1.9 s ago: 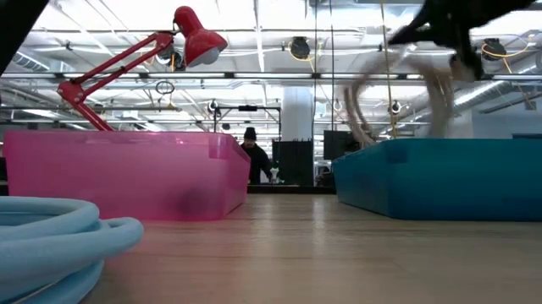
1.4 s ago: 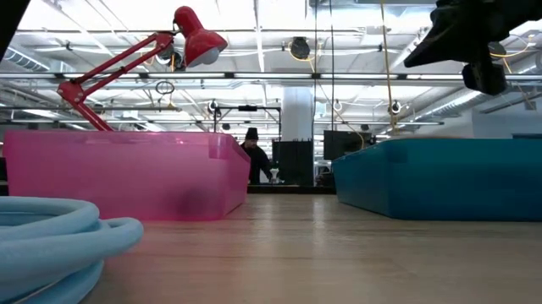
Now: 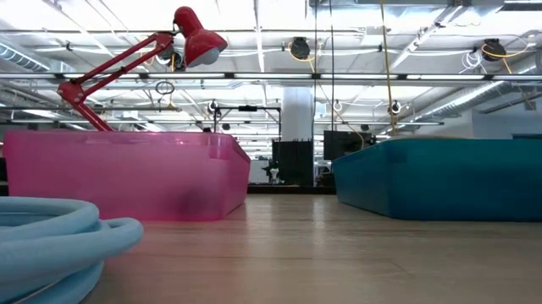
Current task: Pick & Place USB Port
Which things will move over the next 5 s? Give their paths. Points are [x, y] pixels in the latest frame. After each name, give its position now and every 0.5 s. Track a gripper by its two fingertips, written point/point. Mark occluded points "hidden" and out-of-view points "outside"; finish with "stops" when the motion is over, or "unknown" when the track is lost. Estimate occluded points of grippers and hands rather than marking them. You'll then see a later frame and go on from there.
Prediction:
light blue coiled cable: [49, 250] [49, 250] [49, 250] [49, 250] [38, 246] [80, 244] [74, 241] [69, 240] [83, 186] [105, 97] [119, 44]
robot's left gripper: outside outside outside outside outside outside outside/[33, 67] outside outside outside outside

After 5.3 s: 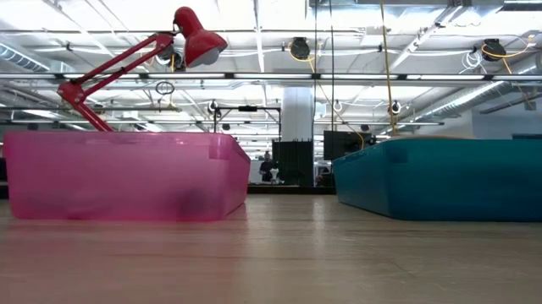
beige coiled cable: [428, 158] [428, 158] [428, 158] [428, 158] [428, 158] [428, 158] [432, 156] [436, 155] [440, 154] [441, 150] [441, 147]
light blue coiled cable: hidden hidden hidden hidden hidden hidden hidden hidden [444, 64] [451, 86] [458, 107]
robot's right gripper: outside outside outside outside outside outside [376, 5]/[379, 10] outside/[394, 1] [409, 23]/[411, 28] [429, 73]/[431, 77] [446, 81]/[454, 91]

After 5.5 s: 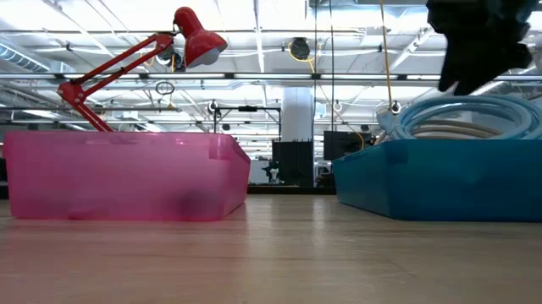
light blue coiled cable: [466, 128] [466, 128] [466, 128] [456, 134] [444, 139] [442, 140] stops
robot's right gripper: [437, 94]/[451, 103] [396, 23]/[403, 42] [494, 75]/[494, 75] [480, 120]/[480, 120] [447, 130]/[447, 130] [453, 156]/[453, 156] [387, 52]/[387, 52] outside outside outside outside

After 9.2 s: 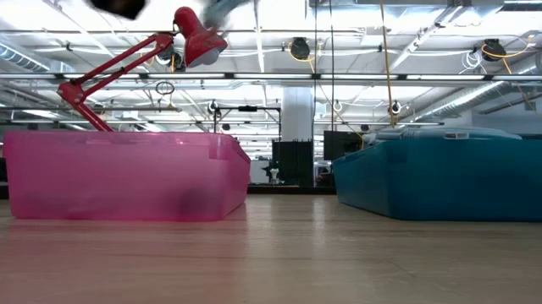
small grey bundled USB cable: [227, 6] [158, 66] [164, 105] hidden hidden hidden hidden hidden hidden hidden hidden
robot's left gripper: outside [147, 51]/[147, 51] [157, 107]/[157, 107] [127, 144]/[127, 144] [139, 152]/[139, 152] [132, 168]/[133, 168] [121, 173]/[150, 167] [207, 90]/[223, 77] outside outside outside
robot's right gripper: outside outside outside outside outside outside outside outside outside outside outside/[359, 1]

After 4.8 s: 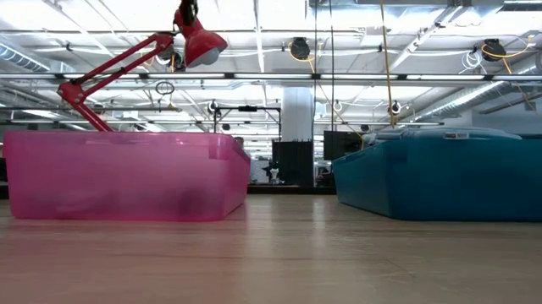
robot's left gripper: outside outside outside outside [190, 35]/[190, 34] [163, 56]/[163, 54] [157, 80]/[156, 78] [148, 130]/[149, 129] stops
robot's right gripper: outside [352, 6]/[361, 17] [348, 1]/[349, 3] [350, 3]/[350, 4] [363, 63]/[363, 64] [378, 92]/[378, 93] [388, 111]/[388, 112] [396, 130]/[397, 131] stops

